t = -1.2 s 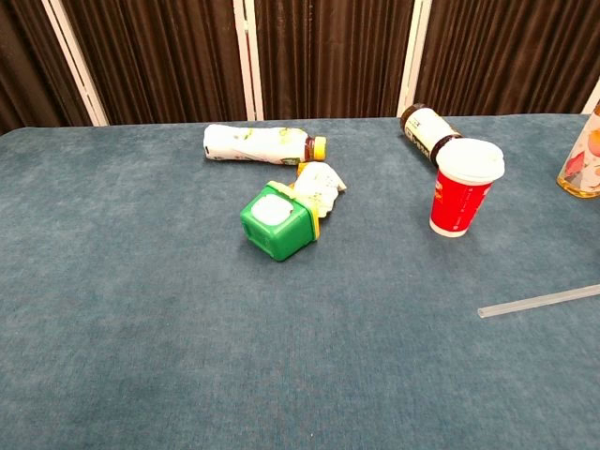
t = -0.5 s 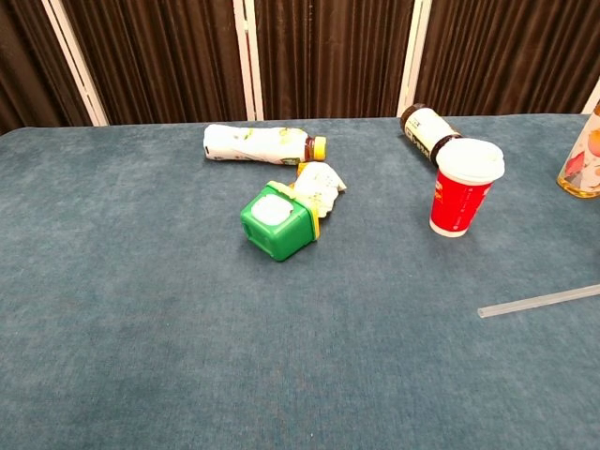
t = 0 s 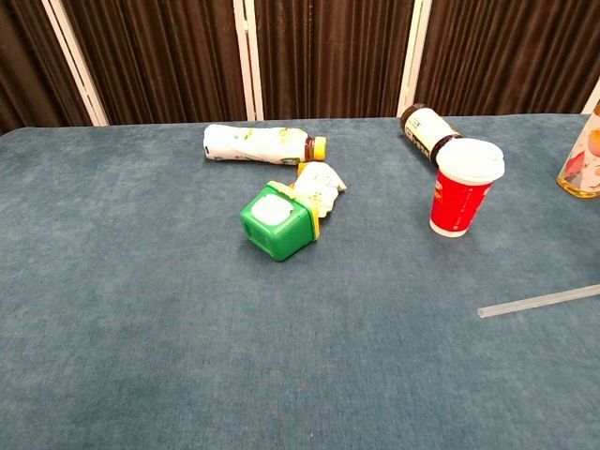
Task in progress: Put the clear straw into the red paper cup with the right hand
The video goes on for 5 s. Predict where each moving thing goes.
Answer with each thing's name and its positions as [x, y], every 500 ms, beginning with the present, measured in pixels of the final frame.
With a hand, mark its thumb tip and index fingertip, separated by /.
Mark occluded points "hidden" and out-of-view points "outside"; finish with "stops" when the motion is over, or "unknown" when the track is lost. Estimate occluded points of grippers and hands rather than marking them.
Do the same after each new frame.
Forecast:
clear plastic straw: [545, 300] [545, 300] [545, 300] [545, 300] [545, 300] [545, 300] [541, 302] [534, 293] [532, 251] [553, 120] [581, 34]
right robot hand: outside outside outside [566, 295]/[561, 272] [560, 299]/[554, 279] [551, 304]/[547, 289] [538, 309]/[537, 296] [526, 299]/[528, 287] [525, 257]/[529, 244] [552, 121]/[558, 109] [579, 2]/[589, 0]

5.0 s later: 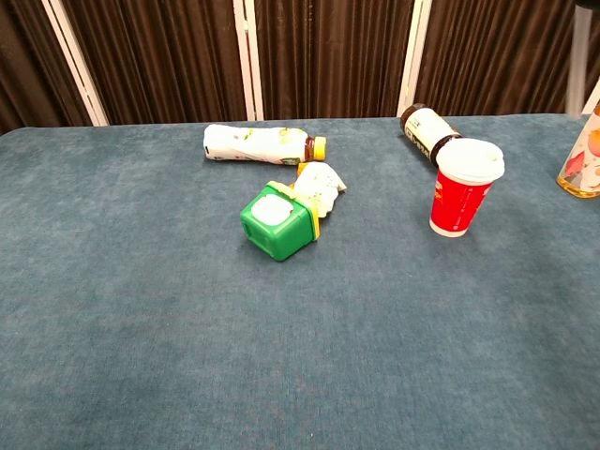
clear plastic straw: [581, 34] [545, 23] [519, 50] [513, 62] [510, 71] [498, 86] [481, 103] [518, 122] [517, 122] [512, 129] [491, 162]
right robot hand: [579, 2]/[589, 0] outside [524, 23]/[536, 20] [516, 39]/[528, 37] [512, 53]/[524, 51] [503, 66]/[516, 63] [489, 82]/[503, 76] [495, 87]/[510, 78] [497, 82]/[512, 72] [501, 70]/[513, 59] [531, 56]/[546, 38]

